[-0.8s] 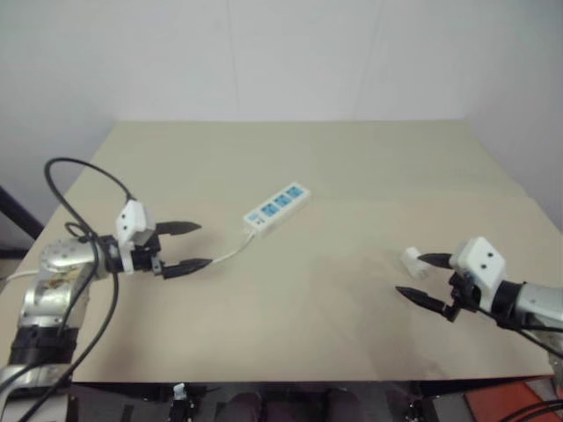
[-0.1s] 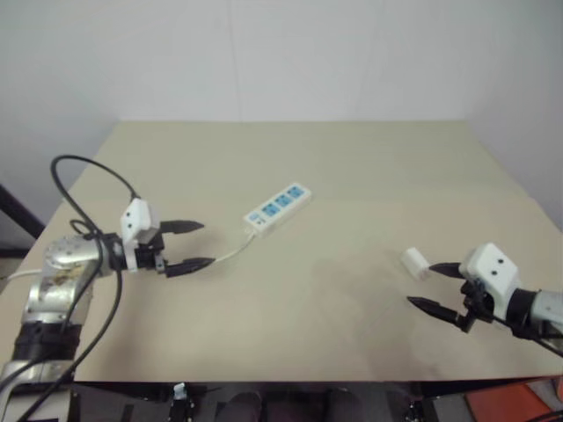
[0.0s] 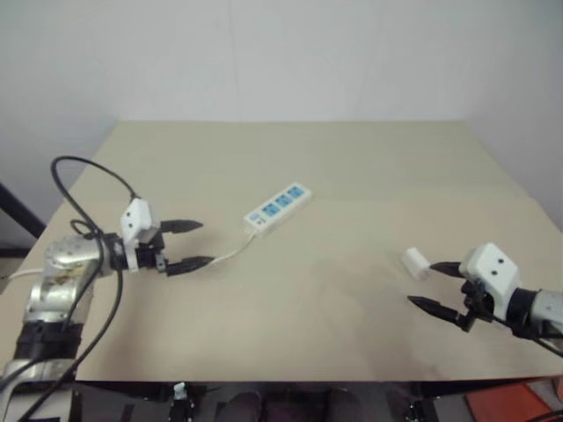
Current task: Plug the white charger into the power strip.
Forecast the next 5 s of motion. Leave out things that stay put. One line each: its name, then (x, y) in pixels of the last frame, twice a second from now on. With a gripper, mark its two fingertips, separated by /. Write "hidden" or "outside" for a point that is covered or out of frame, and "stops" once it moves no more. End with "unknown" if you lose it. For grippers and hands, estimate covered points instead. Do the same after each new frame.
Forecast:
white power strip with blue sockets: (278, 208) (278, 208) (279, 208) (280, 208) (285, 214) (297, 230) (311, 250) (322, 266) stops
white charger: (416, 263) (416, 263) (418, 263) (419, 263) (420, 263) (420, 263) (420, 263) (417, 260) (417, 260) (417, 260) (396, 240)
left gripper: (203, 224)/(215, 258) (232, 202)/(250, 229) (240, 206)/(259, 230) (248, 210)/(267, 231) (254, 217)/(273, 237) (263, 228)/(277, 253) (274, 241)/(283, 270) (283, 252)/(289, 284) stops
right gripper: (429, 266)/(407, 297) (426, 257)/(402, 287) (423, 256)/(398, 286) (420, 255)/(394, 284) (412, 252)/(389, 276) (396, 245)/(382, 258) (384, 233)/(380, 238) (397, 235)/(394, 243) (400, 244)/(394, 253) (402, 248)/(396, 258) (381, 230)/(377, 236)

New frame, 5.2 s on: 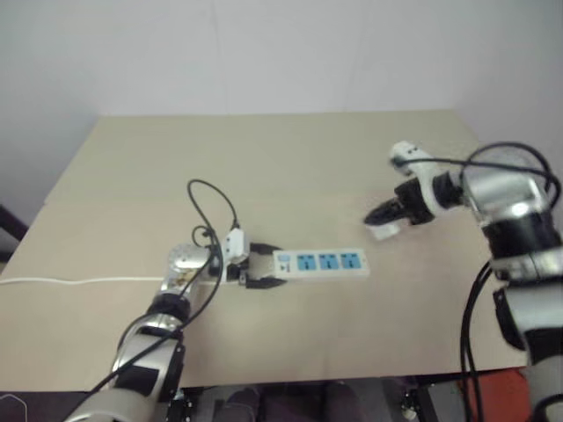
white power strip with blue sockets: (321, 265) (318, 267) (316, 268) (316, 270) (316, 270) (316, 271) (318, 274) stops
white charger: (383, 227) (317, 219) (300, 245) (301, 244) (301, 247) (302, 250) (304, 255) (304, 258) stops
left gripper: (282, 250)/(287, 281) (279, 251)/(283, 282) (277, 252)/(280, 283) (276, 253)/(280, 285) (277, 254)/(280, 286) (277, 254)/(281, 287) (279, 256)/(281, 288) (277, 257)/(280, 290) stops
right gripper: (368, 217)/(363, 222) (307, 202)/(303, 213) (291, 232)/(288, 244) (292, 230)/(290, 242) (293, 232)/(290, 245) (294, 235)/(291, 249) (296, 241)/(294, 256) (295, 244)/(292, 259) (292, 247)/(289, 262) (290, 246)/(288, 270) (289, 244)/(288, 280)

